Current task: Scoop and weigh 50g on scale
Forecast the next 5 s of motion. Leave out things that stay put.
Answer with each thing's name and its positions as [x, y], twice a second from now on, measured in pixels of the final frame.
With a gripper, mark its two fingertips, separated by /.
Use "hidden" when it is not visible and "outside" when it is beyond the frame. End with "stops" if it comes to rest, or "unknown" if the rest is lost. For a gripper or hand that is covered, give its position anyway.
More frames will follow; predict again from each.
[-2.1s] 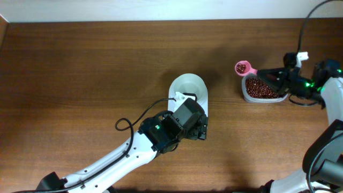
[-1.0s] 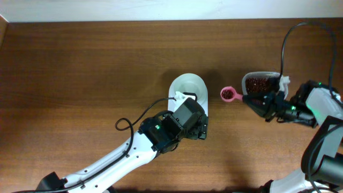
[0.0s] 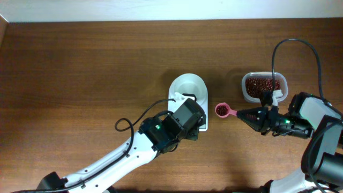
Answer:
robot's left gripper: [188, 123]/[192, 123] [193, 122]/[193, 122] [193, 120]/[193, 120] [192, 121]/[192, 121] [191, 120]/[191, 120] [192, 119]/[192, 119] [182, 124]/[182, 124] [165, 111]/[165, 111] [139, 109]/[149, 115] [131, 92]/[155, 110] [131, 94]/[149, 118]

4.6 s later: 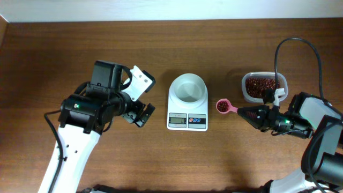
pink measuring scoop: [227, 107] [227, 107] [227, 107] [227, 107] [227, 106] [230, 99] [232, 93] [235, 82] [224, 80] [201, 84] [195, 84]
robot's left gripper: [131, 92]/[154, 110] [123, 96]/[142, 122] [137, 99]/[150, 125] stops
robot's right gripper: [238, 110]/[238, 110] [238, 110]/[238, 111] [238, 110]/[238, 110] [238, 110]/[238, 110] [238, 109]/[238, 109] [238, 109]/[238, 109] [242, 98]/[242, 98] [246, 81]/[246, 81] [240, 81]/[240, 81] [207, 85]/[207, 85] [203, 86]/[203, 86]

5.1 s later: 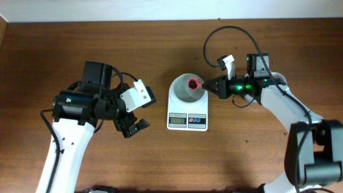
pink measuring scoop: [195, 84] [196, 84] [196, 84] [194, 84] [192, 87] [208, 68] [269, 69] hidden [263, 90] [269, 89] [258, 83]
robot's right gripper: [203, 85]/[203, 85] [203, 83]/[203, 83] [199, 88]/[200, 88] [197, 88]/[197, 88] [196, 90]/[196, 90] [213, 74]/[213, 74] [272, 79]/[272, 79] [270, 90]/[270, 90] [265, 90]/[265, 90] [276, 90]/[276, 90] [269, 83]/[269, 83]

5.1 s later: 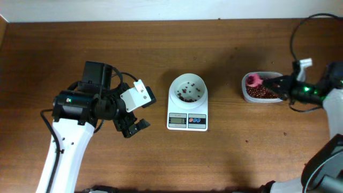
pink measuring scoop: [255, 81] [213, 82] [197, 83] [194, 83] [192, 85] [194, 83] hidden hidden hidden hidden [262, 94]
robot's right gripper: [263, 82]/[263, 83] [216, 83]/[216, 83] [201, 84]/[201, 84] [198, 87]/[198, 87] [195, 89]/[195, 89] [196, 87]/[196, 87] [240, 67]/[240, 67] [278, 84]/[278, 84] [265, 95]/[265, 95] [268, 94]/[268, 94] [263, 94]/[263, 94]

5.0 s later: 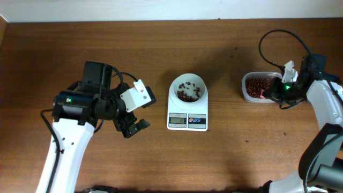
pink measuring scoop: [262, 94] [260, 94] [259, 94] [265, 91] [271, 88] [272, 86] [271, 83] [262, 80] [222, 81] [199, 83] [194, 83]
robot's right gripper: [263, 94]/[263, 94] [261, 94]/[261, 94] [262, 93]/[262, 93] [266, 92]/[266, 92] [277, 90]/[277, 90] [282, 89]/[282, 89] [280, 85]/[280, 85] [278, 82]/[278, 82] [234, 78]/[234, 78] [204, 87]/[204, 87] [198, 85]/[198, 85]

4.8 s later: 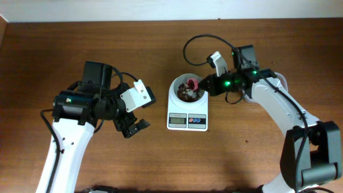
pink measuring scoop: [193, 84] [194, 82] [195, 80] [193, 73] [243, 65] [260, 73] [259, 77] [260, 78] [271, 83] [272, 87] [269, 90]
robot's right gripper: [199, 85]/[200, 84] [199, 81]/[199, 81] [200, 84]/[201, 83] [196, 77]/[196, 77] [247, 67]/[247, 67] [266, 75]/[266, 75] [263, 79]/[263, 79] [265, 78]/[265, 78] [275, 84]/[275, 84] [262, 90]/[262, 90] [273, 92]/[273, 93]

